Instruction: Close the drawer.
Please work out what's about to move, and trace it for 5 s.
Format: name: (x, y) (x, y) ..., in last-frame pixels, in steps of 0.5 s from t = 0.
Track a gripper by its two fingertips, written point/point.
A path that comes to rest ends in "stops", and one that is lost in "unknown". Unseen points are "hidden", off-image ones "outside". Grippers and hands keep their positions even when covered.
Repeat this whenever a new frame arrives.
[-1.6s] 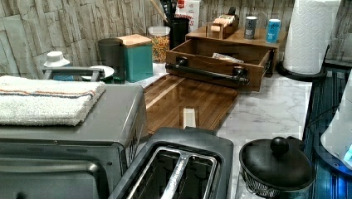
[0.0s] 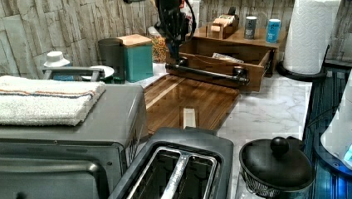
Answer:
wooden drawer with black bar handle: (219, 63) (219, 63) (219, 63) (219, 63) (222, 61) (227, 56) (230, 54) stops
black robot gripper: (176, 60)/(174, 58) (179, 81)/(177, 79) (187, 94)/(184, 93) (193, 90)/(190, 89) (199, 81)/(196, 80) (207, 72)/(205, 71) (215, 67)/(213, 65) (218, 63)/(216, 62) stops

